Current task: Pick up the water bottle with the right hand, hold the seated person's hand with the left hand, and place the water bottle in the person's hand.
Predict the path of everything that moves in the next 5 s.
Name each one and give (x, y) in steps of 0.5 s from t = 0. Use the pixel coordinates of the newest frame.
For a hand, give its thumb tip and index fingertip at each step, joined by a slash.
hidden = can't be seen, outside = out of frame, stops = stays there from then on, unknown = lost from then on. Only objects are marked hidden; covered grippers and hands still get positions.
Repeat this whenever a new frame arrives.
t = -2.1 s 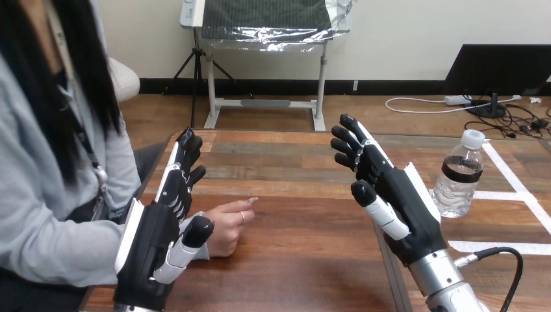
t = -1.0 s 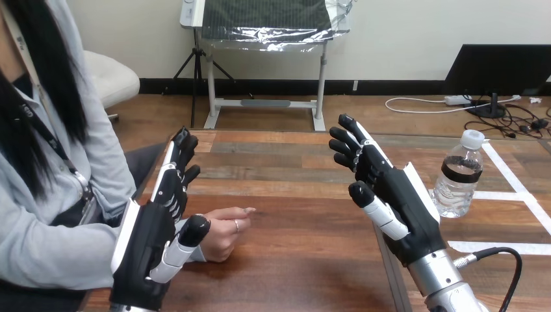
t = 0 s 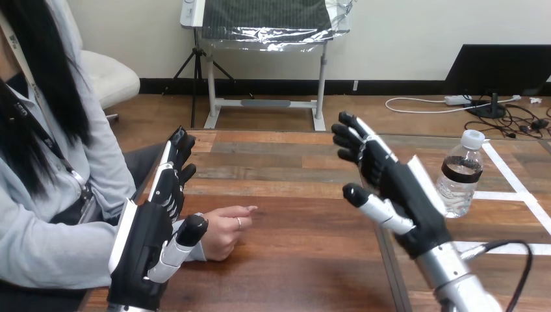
right robot hand: (348, 190)/(342, 115) (356, 170)/(356, 92) (376, 131)/(390, 50) (396, 90)/(422, 13) (416, 52)/(456, 0) (437, 30)/(492, 0) (448, 39)/(507, 3) (447, 63)/(505, 17) (444, 79)/(503, 38) (442, 96)/(501, 60) (433, 117)/(490, 83)

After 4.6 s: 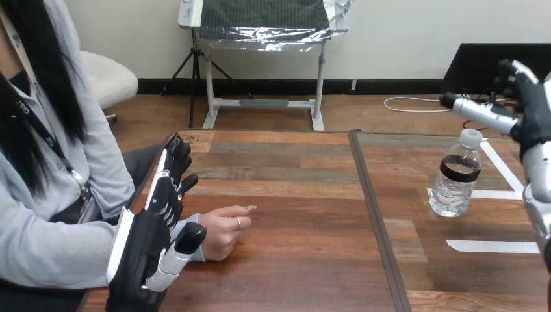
clear water bottle: (458, 177) (458, 177) (458, 177) (458, 177) (458, 177) (456, 177) (454, 178) (450, 179) (449, 179) (447, 180) (440, 184)
left robot hand: (198, 228)/(176, 134) (196, 228)/(175, 133) (195, 228)/(173, 131) (191, 230)/(170, 131) (186, 233)/(167, 132) (185, 235)/(166, 133) (186, 238)/(167, 133) (185, 239)/(167, 133) (184, 241)/(166, 134) stops
right robot hand: (442, 99)/(501, 64) (431, 121)/(488, 88) (423, 142)/(478, 110) (420, 156)/(474, 123) (420, 165)/(473, 132) (418, 170)/(473, 138) (416, 174)/(474, 145) (413, 182)/(470, 150) (413, 186)/(469, 153) (415, 184)/(466, 154) (414, 181)/(458, 157)

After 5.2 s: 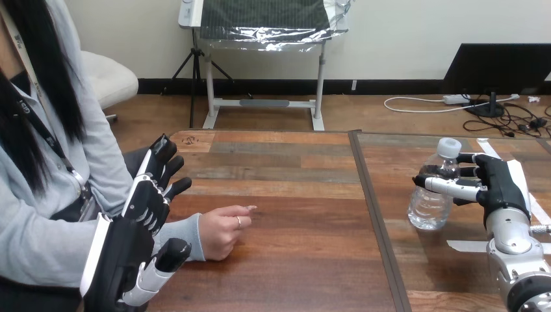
clear water bottle: (436, 186) (434, 186) (434, 179) (433, 175) (430, 169) (423, 166) (417, 161) (411, 155) (408, 146) (410, 137) (410, 131)
left robot hand: (181, 243)/(164, 135) (180, 243)/(164, 135) (182, 243)/(169, 138) (187, 244)/(174, 139) (215, 253)/(188, 144) (223, 267)/(201, 164) (207, 266)/(197, 175) (193, 258)/(196, 173) (191, 255)/(202, 174) (188, 259)/(201, 185) (184, 268)/(198, 198)
right robot hand: (413, 179)/(454, 158) (414, 174)/(452, 159) (417, 167)/(455, 155) (418, 162)/(456, 153) (418, 154)/(455, 147) (411, 151)/(451, 143) (406, 146)/(447, 139) (400, 139)/(443, 132) (397, 131)/(441, 123) (398, 122)/(444, 114) (398, 115)/(446, 108)
person's hand: (256, 208)/(250, 221) (256, 208)/(250, 221) (256, 208)/(250, 221) (257, 211)/(251, 224) (257, 215)/(251, 228) (257, 216)/(250, 228) (258, 216)/(250, 228) (258, 216)/(251, 228) (257, 217)/(250, 229) (256, 219)/(248, 231) (261, 224)/(249, 234)

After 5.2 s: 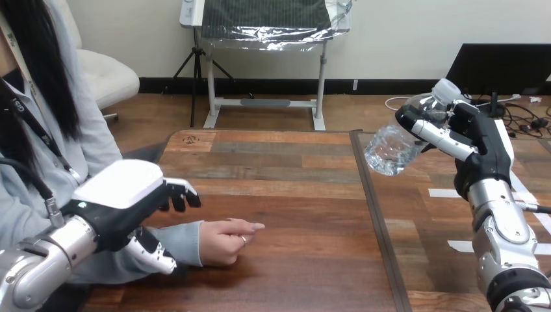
clear water bottle: (409, 129) (409, 121) (408, 111) (407, 100) (406, 89) (408, 80) (415, 82) stops
left robot hand: (183, 272)/(199, 204) (184, 280)/(196, 213) (184, 285)/(197, 218) (184, 290)/(199, 221) (184, 293)/(200, 225) (185, 295)/(199, 228) (178, 304)/(195, 239) (181, 308)/(197, 243) (183, 309)/(197, 244) stops
right robot hand: (398, 114)/(445, 106) (397, 106)/(446, 98) (396, 95)/(447, 86) (396, 83)/(447, 73) (395, 72)/(449, 60) (396, 62)/(455, 51) (402, 65)/(463, 53) stops
person's hand: (264, 226)/(251, 236) (268, 231)/(255, 240) (270, 233)/(257, 242) (273, 235)/(259, 245) (274, 238)/(260, 248) (274, 241)/(261, 253) (270, 259)/(258, 272) (272, 267)/(260, 279) (273, 273)/(260, 285) stops

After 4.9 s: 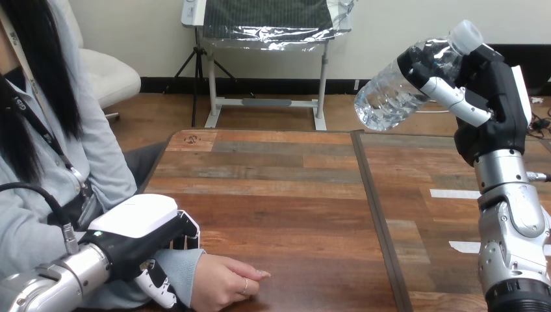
clear water bottle: (414, 79) (411, 81) (398, 89) (372, 105) (344, 132) (329, 157) (321, 173) (313, 186) (305, 199) (307, 209) (312, 213)
left robot hand: (182, 310)/(197, 248) (184, 311)/(199, 249) (190, 307)/(202, 244) (199, 296)/(210, 231) (205, 279)/(216, 213) (213, 267)/(224, 198) (219, 260)/(229, 192) (224, 254)/(234, 188) (229, 248)/(238, 184) (231, 255)/(241, 191) (234, 259)/(244, 195)
right robot hand: (401, 60)/(465, 49) (399, 63)/(462, 52) (386, 70)/(448, 57) (359, 87)/(419, 71) (330, 116)/(387, 98) (317, 141)/(369, 122) (307, 158)/(359, 139) (298, 173)/(350, 154) (288, 189)/(341, 169) (289, 198)/(343, 176) (294, 201)/(348, 179)
person's hand: (269, 275)/(257, 288) (272, 272)/(265, 291) (276, 253)/(289, 291) (283, 236)/(302, 282) (280, 199)/(312, 252) (280, 173)/(324, 229) (286, 171)/(326, 225) (292, 174)/(325, 226) (299, 177)/(324, 226) (299, 188)/(326, 236) (302, 193)/(331, 239)

